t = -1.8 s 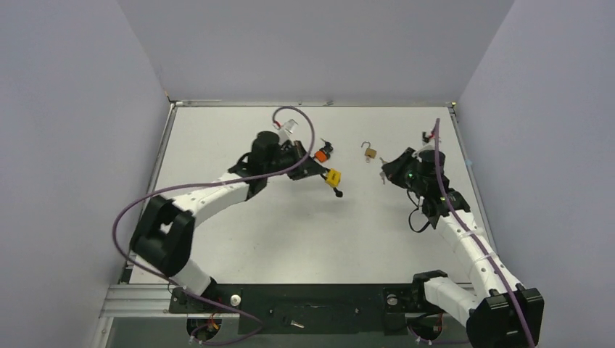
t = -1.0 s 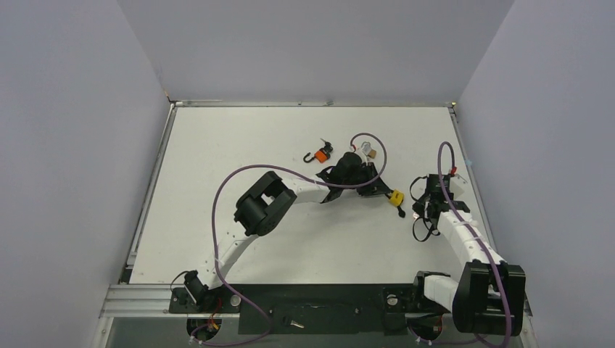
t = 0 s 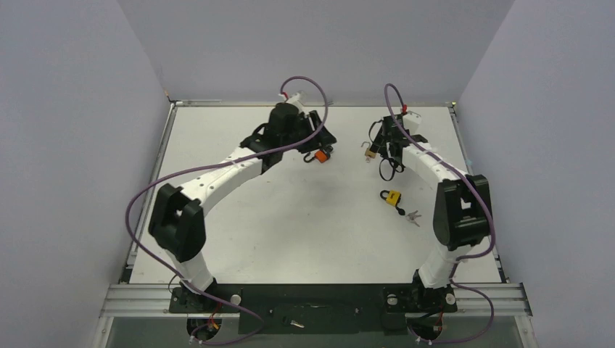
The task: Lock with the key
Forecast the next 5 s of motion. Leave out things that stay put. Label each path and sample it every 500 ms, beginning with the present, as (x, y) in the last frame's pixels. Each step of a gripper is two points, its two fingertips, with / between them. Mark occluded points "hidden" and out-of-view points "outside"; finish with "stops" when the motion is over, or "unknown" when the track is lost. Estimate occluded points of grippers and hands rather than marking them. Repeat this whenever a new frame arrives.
brass padlock: (370, 152) (370, 152) (370, 152) hidden hidden (311, 190) (313, 200) (313, 204) (312, 207) (312, 208) (310, 197)
left gripper: (335, 140)/(327, 147) (317, 145)/(309, 151) (302, 148)/(294, 154) (302, 150)/(295, 155) (308, 161)/(302, 165) (307, 178)/(303, 182) (305, 193)/(302, 197) (303, 201)/(300, 204) (304, 205)/(301, 209) (305, 206)/(302, 210) (302, 194)/(299, 198)
right gripper: (371, 146)/(379, 154) (367, 149)/(377, 154) (363, 153)/(376, 156) (360, 161)/(371, 164) (342, 170)/(349, 176) (317, 189)/(315, 196) (318, 198)/(315, 207) (318, 201)/(315, 210) (316, 204)/(314, 214) (316, 205)/(313, 215) (319, 199)/(316, 206)

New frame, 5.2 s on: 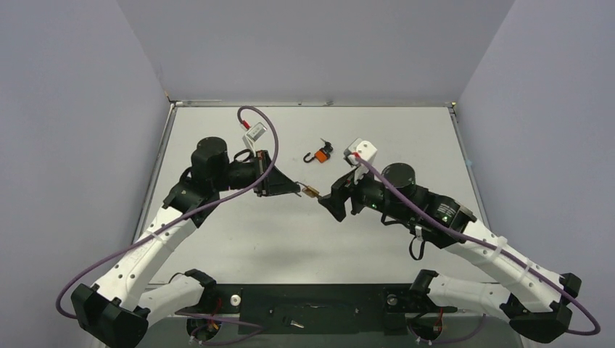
brass padlock: (308, 190) (314, 163) (316, 152) (315, 153) (319, 181) (320, 199) (317, 201) (318, 200) stops
left gripper: (301, 186)/(298, 191) (302, 158)/(300, 164) (303, 147)/(302, 152) (303, 147)/(302, 153) (300, 171)/(299, 181) (298, 188)/(298, 198) (299, 191)/(299, 199) (301, 192)/(301, 201) (303, 193)/(302, 202) stops
right gripper: (320, 196)/(318, 201) (327, 162)/(313, 178) (328, 146)/(310, 165) (325, 146)/(309, 160) (327, 174)/(314, 187) (327, 193)/(317, 206) (324, 195)/(313, 208) (324, 195)/(314, 208) stops

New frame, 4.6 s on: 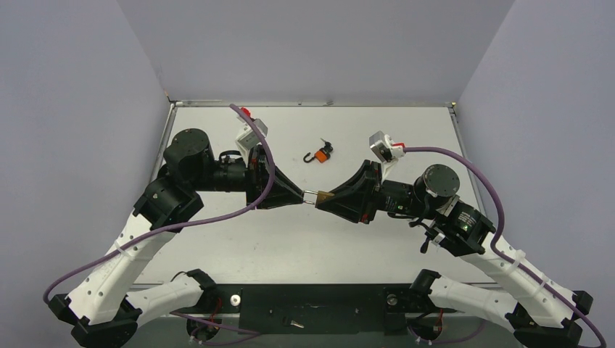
brass padlock: (320, 199) (322, 198) (323, 196) (325, 195) (320, 187) (315, 179) (310, 171) (316, 164) (317, 155) stops
small silver key: hidden hidden hidden hidden hidden hidden (318, 182) (324, 176) (325, 168) (325, 167) hidden
left gripper: (305, 193)/(304, 201) (308, 193)/(307, 200) (311, 192)/(310, 199) (313, 191)/(312, 198) (312, 181)/(311, 187) (311, 170)/(309, 175) (309, 158)/(307, 163) (314, 151)/(312, 157) (312, 142)/(311, 147) stops
right gripper: (327, 192)/(315, 206) (328, 192)/(317, 205) (330, 191)/(319, 204) (332, 190)/(320, 203) (332, 185)/(320, 201) (332, 180)/(321, 199) (335, 173)/(324, 195) (329, 157)/(328, 172) (328, 164)/(320, 178) (326, 163)/(321, 173) (323, 165)/(320, 170)

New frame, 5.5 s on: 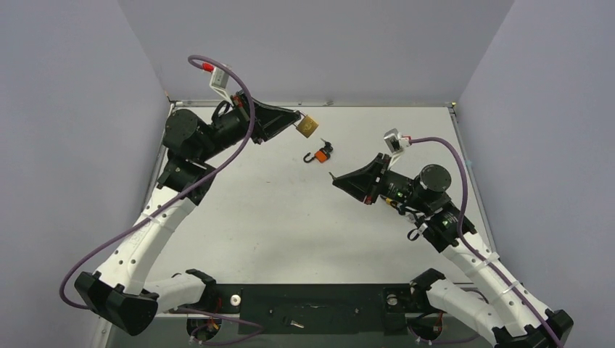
brass padlock: (306, 125) (340, 195) (357, 225) stops
orange padlock: (320, 156) (320, 156) (320, 156) (320, 156) (320, 156) (320, 156) (320, 156) (323, 169) (323, 184) (321, 175) (324, 166)
small silver key: (332, 177) hidden hidden (370, 218) stops
left gripper: (301, 113)/(299, 118) (338, 186)/(335, 189) (357, 216)/(353, 219) (352, 208)/(347, 212) (327, 191)/(320, 197) (292, 174)/(285, 180) (273, 165)/(265, 172) (274, 177)/(265, 183) (290, 194)/(282, 199) (306, 185)/(300, 191) (318, 173)/(313, 180)
right gripper: (334, 179)/(332, 183) (365, 203)/(365, 208) (371, 216)/(374, 222) (360, 214)/(369, 221) (345, 195)/(358, 201) (326, 167)/(339, 174) (316, 151)/(328, 158) (317, 164)/(330, 169) (319, 179)/(329, 184) (316, 167)/(327, 175) (319, 157)/(330, 166)

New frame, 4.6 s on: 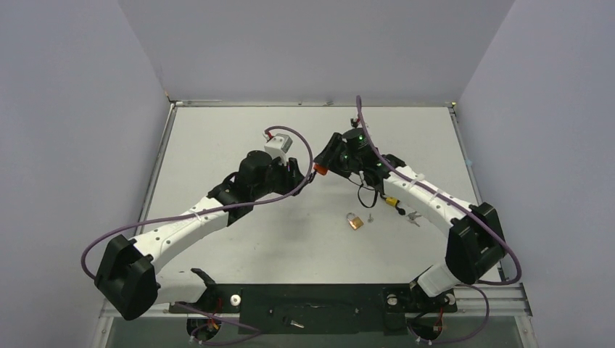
orange padlock: (320, 170) (325, 164) (325, 159) (326, 157) (322, 151) (318, 146) (321, 172) (324, 187) (325, 191) (327, 193) (329, 196)
black-headed keys: hidden hidden hidden hidden hidden (331, 139) (346, 171) (347, 183) (346, 189) (349, 188) hidden
left gripper: (310, 180)/(306, 186) (321, 171)/(316, 177) (322, 169)/(318, 176) (322, 167)/(318, 173) (316, 160)/(315, 166) (309, 153)/(310, 159) (306, 177)/(308, 184) (306, 190)/(308, 198) (307, 193)/(310, 202) (310, 194)/(313, 204) (312, 195)/(313, 205)
right gripper: (315, 162)/(326, 170) (321, 155)/(331, 164) (322, 150)/(332, 160) (323, 147)/(333, 158) (331, 138)/(344, 154) (342, 128)/(359, 150) (342, 132)/(339, 153) (333, 167)/(334, 196) (335, 178)/(335, 205) (334, 182)/(332, 205) (333, 187)/(331, 204)

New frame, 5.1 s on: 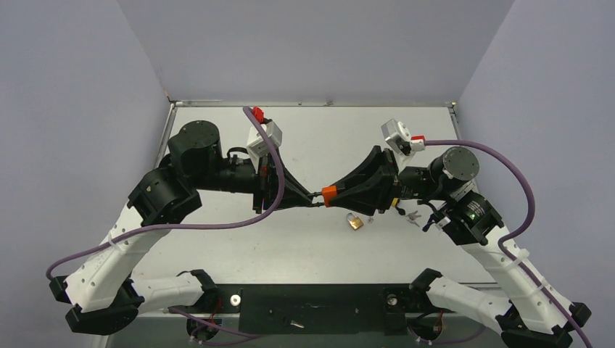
orange padlock: (330, 196) (331, 188) (332, 179) (330, 172) (330, 170) (331, 169) (332, 168) (331, 167) (331, 163) (333, 153) (336, 146)
left gripper: (312, 195)/(313, 205) (311, 182)/(311, 193) (304, 169)/(305, 180) (307, 166)/(307, 178) (308, 165)/(308, 176) (309, 165)/(309, 175) (311, 165)/(311, 173) (314, 163)/(314, 171) (317, 162)/(317, 170) (321, 152)/(321, 159) (325, 146)/(326, 153)
right gripper: (332, 187)/(331, 204) (335, 180)/(331, 196) (339, 170)/(334, 185) (339, 163)/(332, 178) (338, 160)/(331, 174) (339, 159)/(332, 173) (340, 158)/(332, 172) (340, 157)/(332, 171) (337, 154)/(330, 167) (339, 141)/(331, 155) (341, 133)/(334, 146)

